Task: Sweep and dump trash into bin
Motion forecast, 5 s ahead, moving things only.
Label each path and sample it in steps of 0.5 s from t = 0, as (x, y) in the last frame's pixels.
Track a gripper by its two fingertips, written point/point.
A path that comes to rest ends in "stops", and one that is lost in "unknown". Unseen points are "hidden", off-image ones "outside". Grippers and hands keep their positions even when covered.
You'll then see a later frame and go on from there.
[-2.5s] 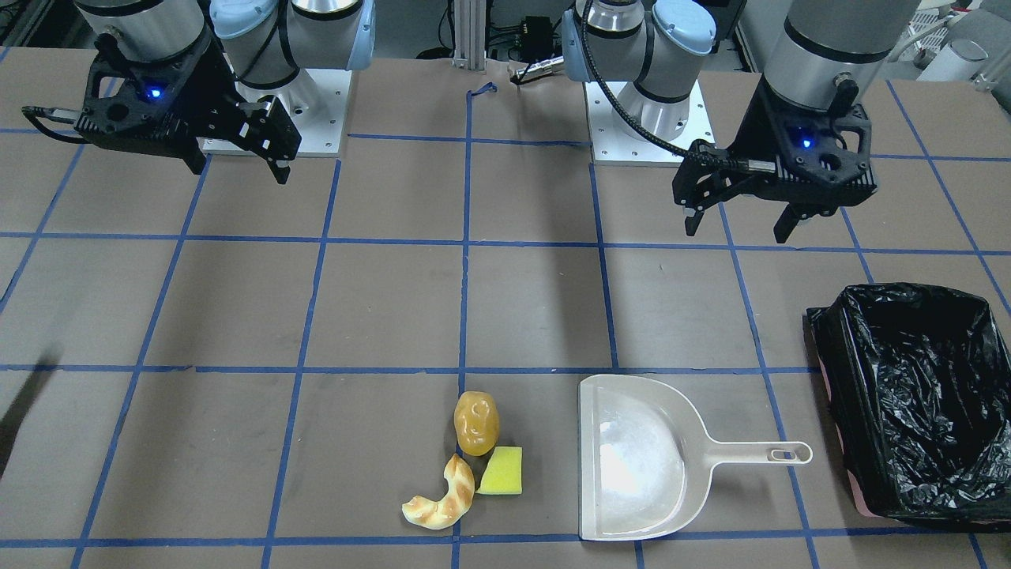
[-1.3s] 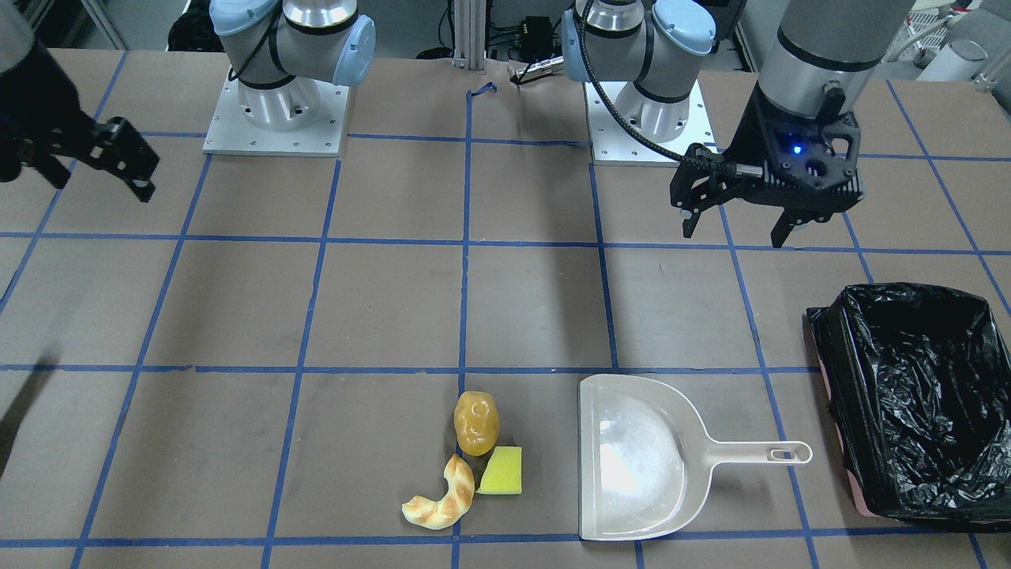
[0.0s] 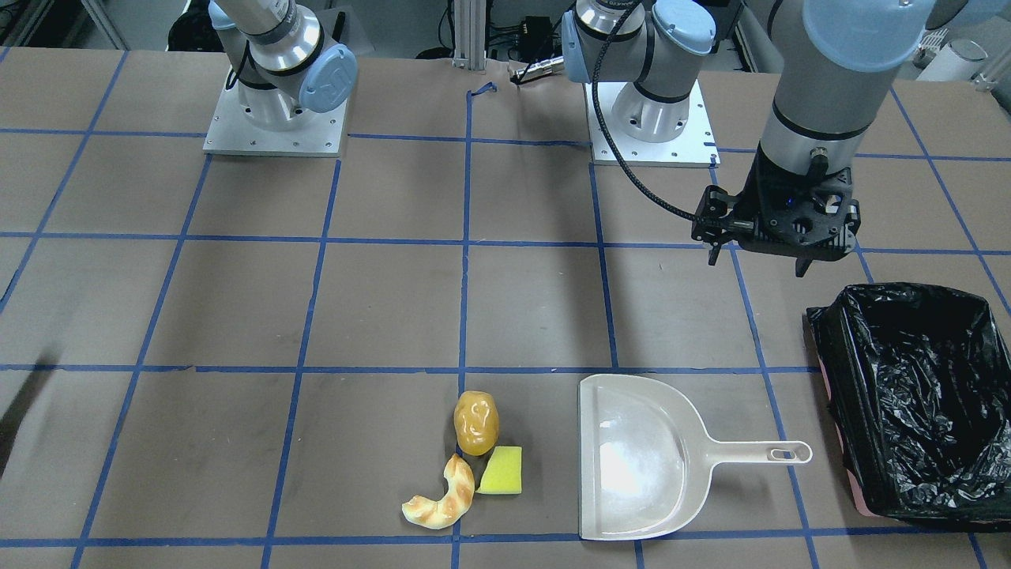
white brush with black bristles: hidden hidden hidden hidden hidden hidden hidden hidden (55, 429) (157, 426) (258, 423)
robot's left gripper: (792, 273)/(712, 263) (832, 313)/(750, 294) (833, 353)/(756, 319) (815, 377)/(755, 326) (782, 409)/(746, 348) (780, 439)/(755, 376) (780, 444)/(757, 381) (773, 457)/(751, 394) (776, 480)/(754, 417) (772, 487)/(751, 424) (771, 484)/(750, 425)
robot's right gripper: outside outside outside outside outside outside outside (14, 337)/outside (95, 339)/(79, 336) (199, 340)/(181, 339) (283, 333)/(265, 335)

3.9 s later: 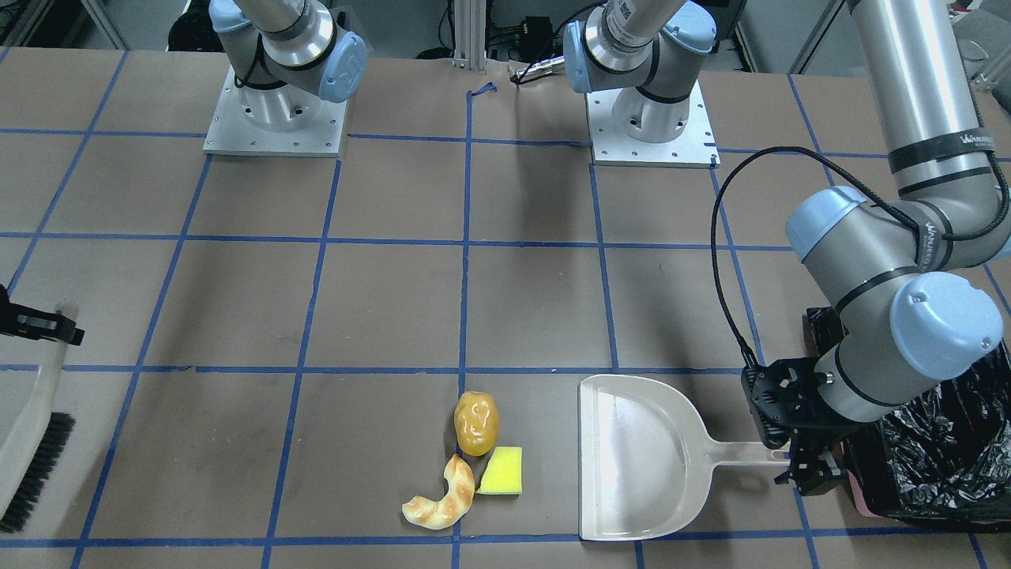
white brush with black bristles: (35, 430) (136, 427) (238, 424) (307, 428) (344, 439) (365, 446) (373, 450) (390, 449) (424, 447) (469, 445) (514, 444)
golden brown potato: (475, 422) (475, 422) (475, 422) (475, 422) (475, 422) (475, 422) (475, 422) (475, 422) (490, 420) (519, 415) (548, 411)
curved croissant: (444, 498) (444, 498) (444, 498) (444, 498) (444, 498) (444, 498) (444, 498) (448, 497) (470, 493) (509, 487) (547, 481)
yellow sponge piece: (502, 471) (502, 471) (502, 471) (502, 471) (502, 471) (502, 471) (502, 471) (503, 471) (519, 468) (551, 463) (582, 457)
robot's left gripper: (777, 477)/(754, 413) (772, 487)/(751, 424) (768, 485)/(748, 425) (781, 479)/(761, 424) (778, 472)/(764, 432) stops
robot's right gripper: (77, 339)/(61, 336) (178, 341)/(161, 338) (269, 335)/(251, 336) (324, 331)/(306, 333) (364, 342)/(347, 343) (376, 363)/(359, 364) (388, 363)/(372, 363) (412, 356)/(395, 355) (440, 356)/(424, 355) (485, 352)/(469, 351) (536, 355)/(520, 353)

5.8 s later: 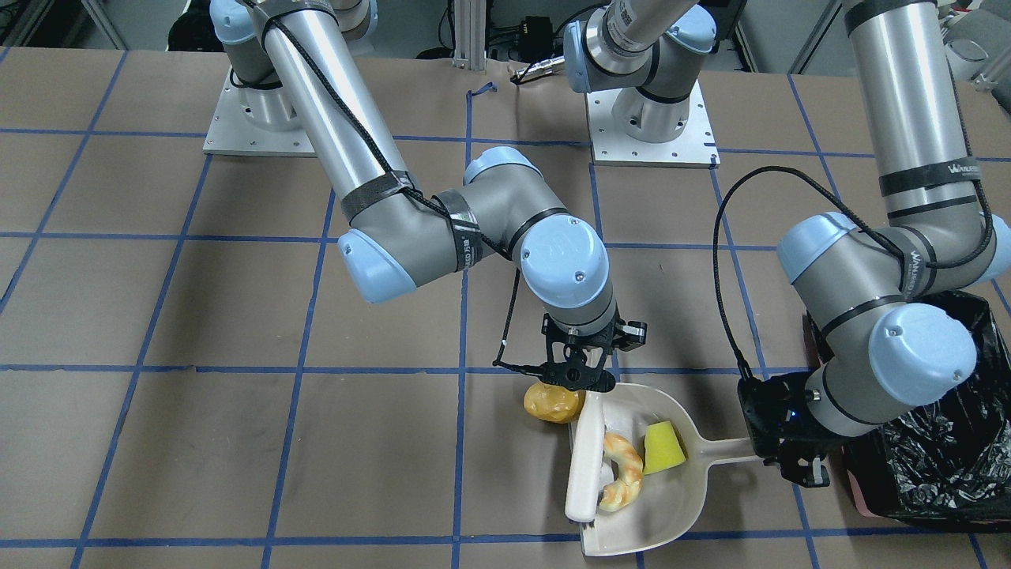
white brush with black bristles: (588, 438) (566, 421) (543, 405) (521, 388) (513, 347) (513, 318) (534, 326) (555, 334) (577, 353) (593, 356) (610, 357)
golden brown potato: (554, 401) (555, 401) (555, 400) (556, 400) (556, 400) (556, 400) (556, 400) (557, 401) (572, 434) (582, 453) (592, 470)
curved croissant: (621, 473) (621, 474) (622, 476) (622, 477) (622, 477) (622, 477) (622, 477) (622, 477) (622, 477) (627, 483) (632, 489)
robot's right gripper: (608, 346)/(591, 344) (632, 348)/(615, 346) (610, 327)/(592, 324) (571, 301)/(554, 294) (558, 260)/(544, 251) (579, 247)/(567, 238) (597, 257)/(584, 248) (608, 267)/(594, 259) (631, 280)/(616, 273) (656, 292)/(641, 285) (674, 288)/(658, 281)

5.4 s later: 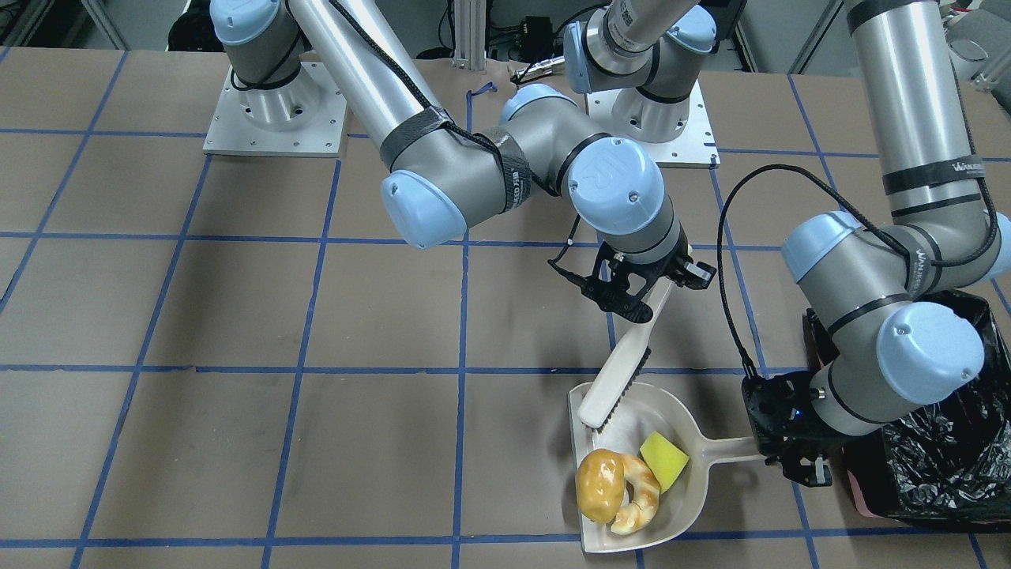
white dustpan: (654, 465) (653, 465) (653, 466) (660, 469) (670, 472) (737, 462) (816, 450) (894, 437) (928, 407) (963, 378) (998, 348)
white brush with black bristles: (624, 359) (567, 356) (510, 353) (403, 394) (281, 449) (209, 455) (148, 451) (90, 447) (96, 442) (102, 438) (107, 433)
golden brown potato: (600, 485) (600, 487) (599, 488) (609, 493) (623, 500) (703, 493) (797, 482) (889, 471) (929, 436) (969, 401) (1009, 366)
curved croissant: (637, 495) (637, 496) (637, 498) (647, 504) (661, 511) (741, 509) (835, 505) (926, 501) hidden hidden hidden
yellow sponge piece: (663, 460) (663, 461) (662, 463) (671, 466) (682, 469) (745, 456) (820, 439) (892, 422) (930, 392) (967, 362) (1004, 333)
robot's left gripper: (768, 460)/(762, 437) (769, 461)/(762, 438) (768, 462)/(761, 439) (768, 464)/(760, 440) (788, 464)/(778, 440) (841, 447)/(826, 422) (919, 414)/(897, 390) (995, 384)/(968, 363) outside outside outside
robot's right gripper: (681, 277)/(665, 269) (669, 255)/(654, 246) (592, 263)/(576, 253) (471, 315)/(455, 306) (343, 347)/(324, 341) (225, 357)/(204, 354) (144, 365)/(123, 364) (132, 357)/(113, 356) (139, 354)/(121, 354) stops

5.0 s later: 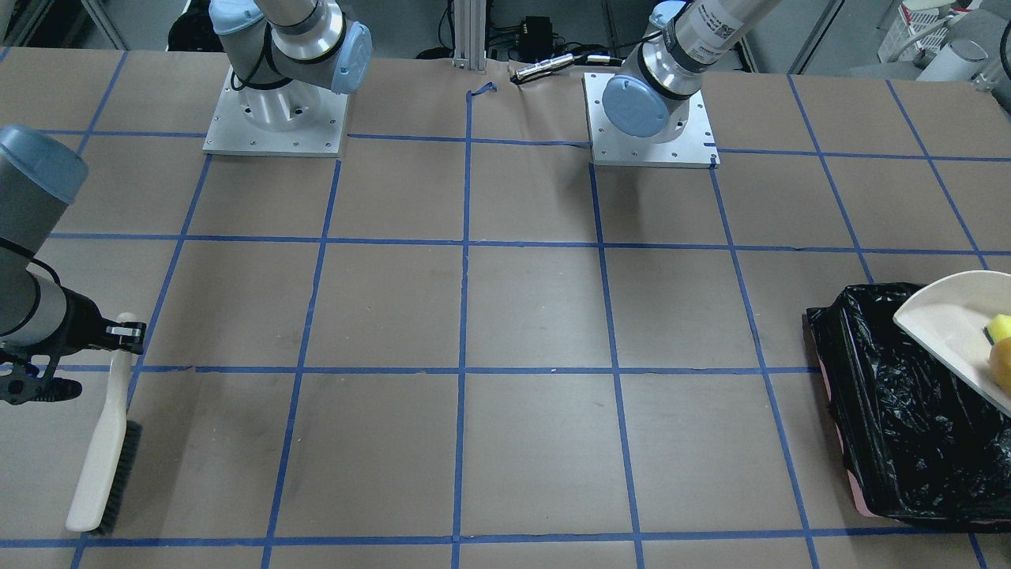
white dustpan: (998, 348) (1001, 338) (1003, 329) (1004, 324) (1002, 324) (998, 318) (995, 308) (997, 302) (1001, 301) stops
golden brown potato: (1009, 365) (1006, 351) (1003, 336) (999, 328) (995, 328) (987, 324) (939, 326) (872, 333) hidden hidden hidden
curved croissant: hidden hidden hidden hidden hidden hidden (1009, 351) (998, 346) (967, 348) (935, 349) (908, 351)
yellow sponge piece: (1005, 332) hidden hidden hidden hidden hidden hidden (1005, 305) stops
robot's right gripper: (143, 347)/(125, 347) (150, 343)/(133, 342) (143, 347)/(125, 346) (143, 347)/(125, 346) (143, 347)/(126, 346) (145, 346)/(127, 345) (146, 346)/(127, 346) (158, 347)/(103, 345) (136, 344)/(68, 340) (91, 276)/(7, 269) (95, 226)/(5, 218)

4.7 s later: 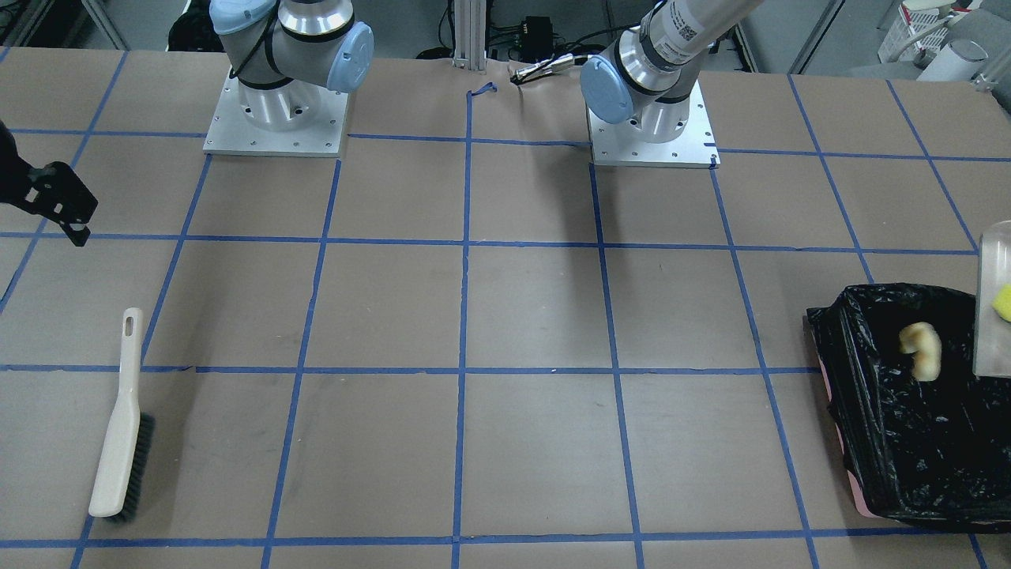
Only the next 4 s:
white dustpan: (1008, 300) (1004, 297) (1005, 305) (1008, 322) (1005, 322) (950, 329) (855, 346) (775, 378) (705, 422)
curved croissant: (921, 349) (896, 353) (886, 354) stops
yellow sponge piece: (1006, 302) (996, 308) (980, 334) (959, 375) (953, 389) stops
robot's left gripper: outside outside outside outside outside outside outside (892, 395)/(887, 371) (828, 432)/(822, 407)
robot's right gripper: (83, 243)/outside (119, 225)/(30, 218) (220, 224)/(137, 228) (251, 218)/(170, 225) (272, 214)/(191, 219) stops

